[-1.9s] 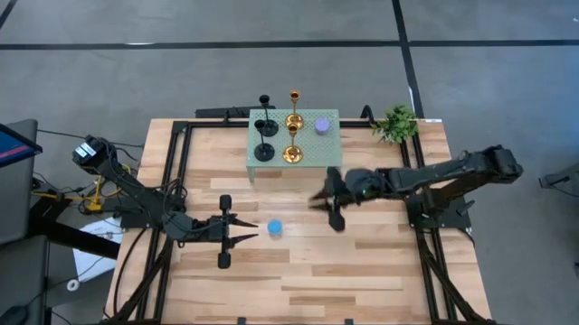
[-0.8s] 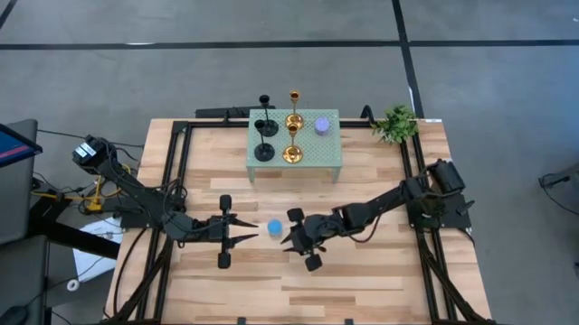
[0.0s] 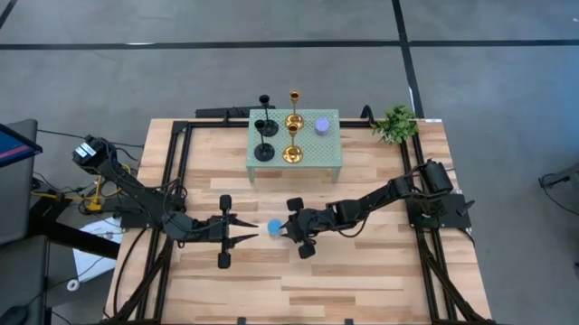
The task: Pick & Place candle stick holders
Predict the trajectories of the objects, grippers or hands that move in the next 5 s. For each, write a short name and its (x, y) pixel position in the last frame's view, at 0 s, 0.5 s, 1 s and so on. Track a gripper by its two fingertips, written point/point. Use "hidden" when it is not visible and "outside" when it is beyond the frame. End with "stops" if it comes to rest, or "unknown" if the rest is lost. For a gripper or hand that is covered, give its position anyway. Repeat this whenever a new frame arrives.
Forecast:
robot's left gripper: (258, 227)/(258, 235) (258, 227)/(258, 235) (258, 228)/(258, 236) (260, 236)/(259, 242) (260, 233)/(259, 240) (260, 233)/(260, 240) (260, 233)/(260, 240) (260, 233)/(260, 240) (254, 232)/(254, 233) (250, 223)/(250, 223) (262, 230)/(262, 230)
robot's right gripper: (282, 236)/(280, 230) (281, 234)/(280, 229) (283, 232)/(282, 226) (301, 232)/(301, 226) (292, 237)/(291, 231) (278, 247)/(275, 242) (280, 238)/(279, 234) (280, 233)/(279, 229) (289, 232)/(289, 231) stops

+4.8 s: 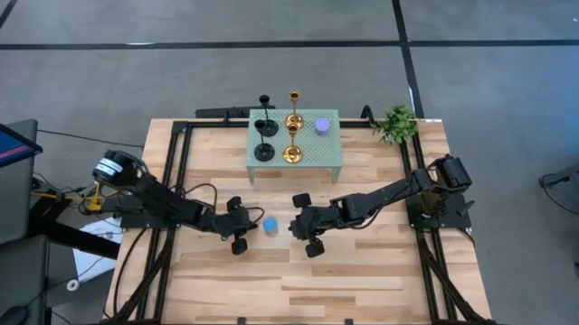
blue candle: (271, 226) (277, 226) (285, 226) (292, 226) (293, 226) (293, 226) (294, 227) (299, 230) stops
robot's left gripper: (257, 227)/(257, 227) (264, 224)/(264, 224) (274, 229)/(274, 229) (284, 230)/(284, 230) (285, 229)/(285, 230) (281, 226)/(281, 227) stops
robot's right gripper: (289, 229)/(289, 229) (294, 230)/(294, 230) (298, 229)/(298, 229) (305, 228)/(305, 228) (298, 233)/(298, 233) (294, 234)/(293, 231) (294, 233)/(293, 228) (296, 233)/(294, 228) (308, 247)/(307, 242) (307, 243)/(305, 237) (305, 242)/(303, 237)

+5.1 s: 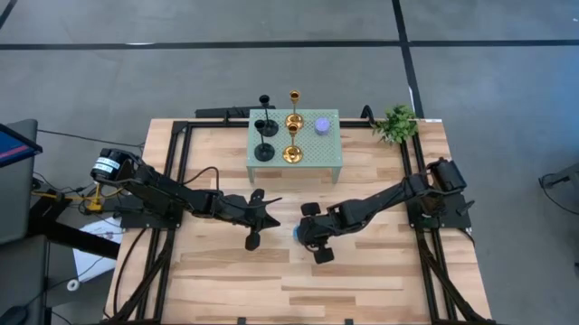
blue candle: (299, 234) (302, 232) (311, 214) hidden hidden hidden hidden (317, 152) stops
robot's left gripper: (279, 225)/(279, 225) (279, 225)/(279, 225) (279, 225)/(279, 225) (279, 225)/(279, 225) (279, 225)/(279, 226) (279, 226)/(279, 227) (279, 226)/(279, 227) (279, 226)/(279, 226) (257, 223)/(257, 223) (240, 226)/(240, 226) (248, 195)/(248, 195)
robot's right gripper: (304, 241)/(303, 237) (304, 240)/(304, 240) (311, 223)/(311, 223) (312, 172)/(312, 172) (315, 150)/(315, 150) (313, 155)/(313, 155) (313, 157)/(313, 155) (319, 159)/(320, 156) (333, 166)/(333, 166) (348, 186)/(348, 186) (364, 180)/(364, 180)

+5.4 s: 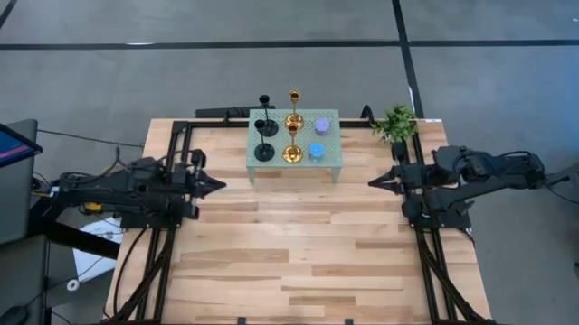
robot's left gripper: (227, 185)/(227, 185) (214, 171)/(214, 171) (215, 172)/(215, 173) (215, 173)/(215, 173) (216, 173)/(216, 174) (216, 173)/(216, 174) (223, 181)/(223, 181) (231, 193)/(231, 193) (231, 198)/(230, 199) stops
robot's right gripper: (368, 184)/(368, 184) (382, 182)/(382, 182) (406, 171)/(406, 171) (403, 169)/(403, 169) (371, 194)/(371, 194) (365, 205)/(365, 205) stops

